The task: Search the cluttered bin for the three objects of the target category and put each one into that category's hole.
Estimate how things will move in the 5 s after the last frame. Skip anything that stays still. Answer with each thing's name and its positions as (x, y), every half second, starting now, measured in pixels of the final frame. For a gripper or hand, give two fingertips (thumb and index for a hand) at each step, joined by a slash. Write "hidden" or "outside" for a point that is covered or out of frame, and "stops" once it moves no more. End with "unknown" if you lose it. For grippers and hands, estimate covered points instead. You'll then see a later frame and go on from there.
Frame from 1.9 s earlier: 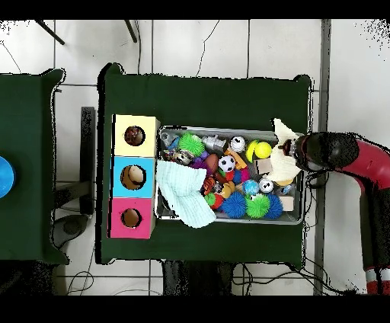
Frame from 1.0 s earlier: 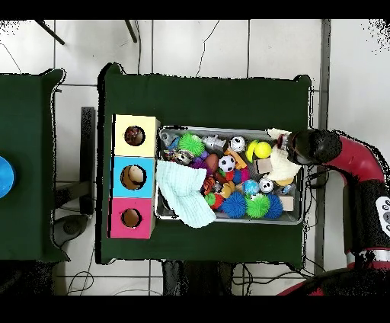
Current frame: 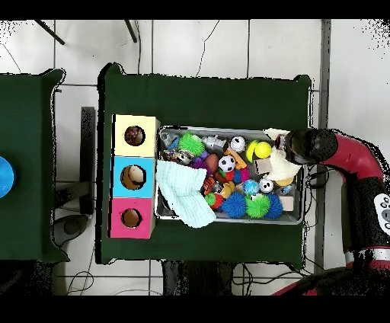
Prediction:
cream cloth: (283, 155) (282, 150) (274, 142) (265, 142) (256, 150) (242, 161) (225, 173) (211, 183) (199, 191) (193, 193) (193, 195)
gripper: (282, 141)/(284, 141) (279, 137)/(281, 137) (274, 132)/(276, 132) (270, 137)/(272, 136) (260, 147)/(262, 146) (246, 160)/(248, 160) (229, 172)/(231, 171) (212, 183)/(214, 183) (200, 191)/(202, 191) (193, 194)/(195, 194) (197, 196)/(200, 196)

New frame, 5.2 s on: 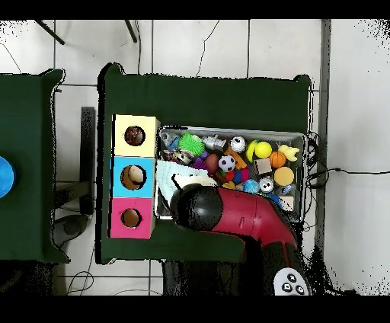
cream cloth: (195, 196) (199, 194) (208, 189) (226, 183) (243, 178) (249, 176) (252, 173) stops
gripper: (199, 197)/(202, 197) (202, 196)/(205, 196) (208, 191)/(210, 191) (228, 184)/(230, 184) (252, 179)/(254, 180) (258, 179)/(260, 179) (253, 170)/(264, 173) (246, 166)/(257, 168) (216, 162)/(228, 162) (198, 162)/(210, 161) (193, 164)/(205, 165)

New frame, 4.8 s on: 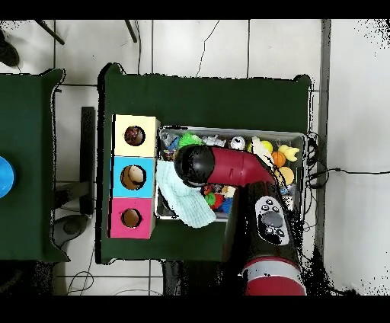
gripper: (194, 163)/(206, 163) (193, 167)/(204, 169) (194, 170)/(205, 172) (194, 163)/(205, 165) (192, 159)/(203, 160) (183, 145)/(195, 147) (174, 137)/(186, 140) (177, 133)/(188, 136) (186, 132)/(197, 136) (218, 135)/(228, 139) (243, 140)/(253, 145)

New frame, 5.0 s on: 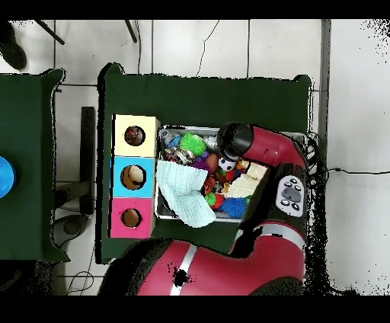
blue bowl: (4, 177) (4, 177) (4, 177) (4, 177) (4, 177) (4, 177) (4, 178) (4, 187) (3, 194) stops
red cup: hidden hidden hidden hidden (1, 114) (2, 127) (5, 138) (3, 143) (5, 150) stops
human hand: outside outside outside outside (0, 108)/(5, 112) (0, 119)/(9, 125) (0, 129)/(14, 137) (0, 134)/(12, 143) (0, 141)/(13, 148) outside outside
gripper: (241, 140)/(252, 145) (240, 140)/(250, 144) (232, 137)/(243, 141) (221, 140)/(232, 144) (211, 145)/(222, 148) (205, 145)/(216, 148) (194, 145)/(205, 147) (192, 145)/(203, 148) (190, 142)/(201, 145) (182, 147)/(193, 149) (180, 150)/(191, 152)

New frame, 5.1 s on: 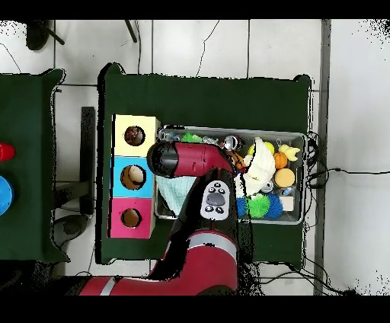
gripper: (181, 151)/(192, 154) (182, 154)/(193, 157) (179, 155)/(191, 157) (188, 155)/(188, 155) (195, 158)/(195, 158) (197, 161)/(197, 161) (184, 166)/(184, 166) (178, 166)/(178, 166) (176, 166)/(176, 166) (172, 165)/(172, 165) (171, 155)/(171, 155)

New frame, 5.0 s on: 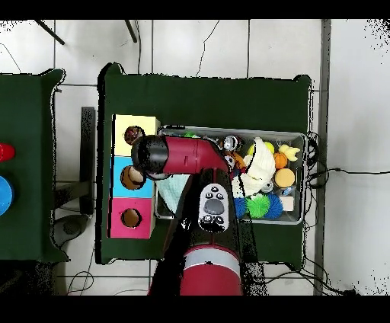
gripper: (171, 158)/(171, 158) (171, 149)/(171, 149) (173, 146)/(173, 146) (176, 145)/(176, 145) (176, 145)/(176, 145) (177, 145)/(177, 145) (180, 142)/(189, 144) (191, 139)/(202, 142) (189, 139)/(200, 142) (180, 142)/(191, 144) (179, 143)/(190, 145)

